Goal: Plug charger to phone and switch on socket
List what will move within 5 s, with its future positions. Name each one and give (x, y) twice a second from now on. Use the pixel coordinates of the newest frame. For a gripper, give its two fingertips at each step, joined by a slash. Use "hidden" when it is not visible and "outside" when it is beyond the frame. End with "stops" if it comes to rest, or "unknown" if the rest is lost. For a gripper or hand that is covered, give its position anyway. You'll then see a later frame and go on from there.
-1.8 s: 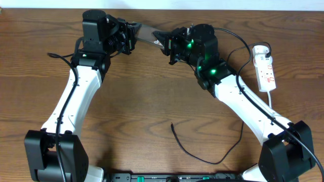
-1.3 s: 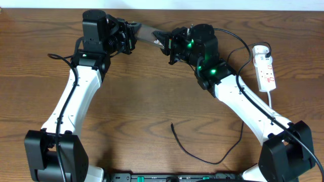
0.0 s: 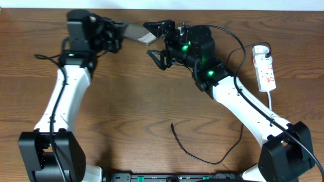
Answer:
Galaxy smartphone: (136, 33) (111, 42) (96, 49) (96, 50) (97, 52) stops
robot's left gripper: (124, 24)/(124, 23) (89, 20)/(89, 19) (96, 28)/(95, 28) (96, 28)/(96, 28) (97, 32)/(97, 32) stops
robot's right gripper: (146, 26)/(149, 50) (150, 39)/(161, 54) (176, 79)/(201, 86) (168, 125)/(193, 123) (171, 139)/(195, 137) (174, 139)/(196, 134) (171, 134)/(191, 129) (172, 135)/(189, 131) (171, 133)/(181, 131) (173, 132)/(179, 131) (176, 131)/(176, 131)

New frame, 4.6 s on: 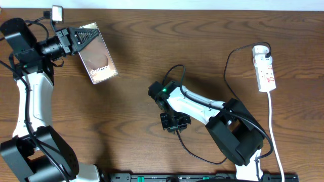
Galaxy smartphone: (98, 53) (98, 53) (98, 53) (98, 53) (100, 53) (103, 54) (106, 54) (109, 51) (109, 51) (112, 47) (114, 44)
black charger cable: (244, 117) (244, 117) (238, 113) (215, 96) (207, 96) (201, 100) (198, 103) (198, 103) (198, 103) (199, 101) (200, 100)
robot's left gripper: (97, 32)/(97, 32) (97, 32)/(97, 32) (97, 32)/(97, 32) (97, 32)/(97, 32) (97, 32)/(97, 32) (107, 33)/(107, 33) (112, 33)/(112, 33) (112, 30)/(112, 30) (111, 30)/(111, 29) (110, 27)/(110, 27) (116, 22)/(116, 22)
robot's right gripper: (173, 132)/(178, 131) (176, 131)/(176, 131) (174, 106)/(174, 106) (147, 64)/(147, 64) (139, 86)/(139, 86) (123, 92)/(123, 92) (122, 90)/(122, 90) (122, 87)/(122, 87) (122, 87)/(122, 87) (122, 84)/(122, 84) (127, 79)/(127, 79)

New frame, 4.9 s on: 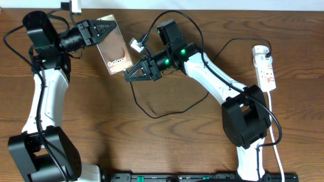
robot's left gripper: (115, 23)/(115, 23) (115, 21)/(115, 21) (115, 21)/(115, 21) (111, 21)/(111, 20) (108, 20)/(108, 20) (112, 21)/(112, 21) (114, 21)/(114, 21) (115, 21)/(115, 20) stops

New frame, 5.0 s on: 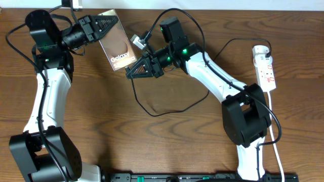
Galaxy smartphone: (116, 40) (115, 38) (115, 36) (122, 44) (121, 46) (98, 59) (95, 83) (98, 96) (104, 100) (108, 103) (110, 103)
black charger cable: (201, 100) (200, 100) (200, 101) (201, 100) (200, 101) (190, 105) (194, 110) (196, 109) (203, 111) (208, 113) (210, 112)
robot's left gripper: (117, 19)/(117, 19) (115, 17)/(115, 17) (115, 15)/(115, 15) (123, 22)/(123, 22) (126, 25)/(126, 25) (97, 40)/(97, 40) (94, 68)/(94, 67) (96, 80)/(96, 80) (102, 90)/(103, 90) (106, 92)/(106, 91) (106, 92)/(108, 89)
robot's right gripper: (128, 75)/(128, 75) (127, 72)/(127, 72) (129, 69)/(129, 69) (132, 66)/(128, 60) (132, 66)/(128, 58) (141, 58)/(137, 52) (153, 61)/(166, 68) (180, 54)/(202, 58) (212, 59)/(241, 62) (217, 62)/(247, 66) (217, 62)/(247, 66)

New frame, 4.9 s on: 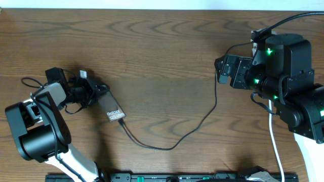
robot's left gripper: (105, 92)/(107, 89) (106, 94)/(109, 87) (102, 100)/(109, 87) (99, 105)/(106, 91) (90, 102)/(98, 88) (63, 79)/(92, 75) (59, 80)/(89, 75) stops
robot's right gripper: (217, 62)/(247, 66) (217, 62)/(247, 66) (217, 63)/(247, 67) (217, 63)/(247, 67) (222, 65)/(254, 70) (226, 64)/(258, 69) (226, 66)/(258, 71) (227, 66)/(259, 71) (237, 65)/(272, 72) (278, 57)/(310, 69) (276, 61)/(295, 68)

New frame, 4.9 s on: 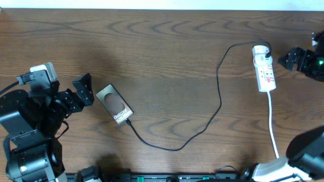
robot's right gripper: (279, 60)/(300, 69) (273, 54)/(292, 57) (262, 59)/(278, 62) (260, 60)/(276, 63) (253, 63)/(269, 65) (253, 63)/(269, 66) (252, 63)/(268, 66) (253, 62)/(268, 67) (270, 57)/(291, 67) (295, 46)/(323, 59) (296, 46)/(323, 60)

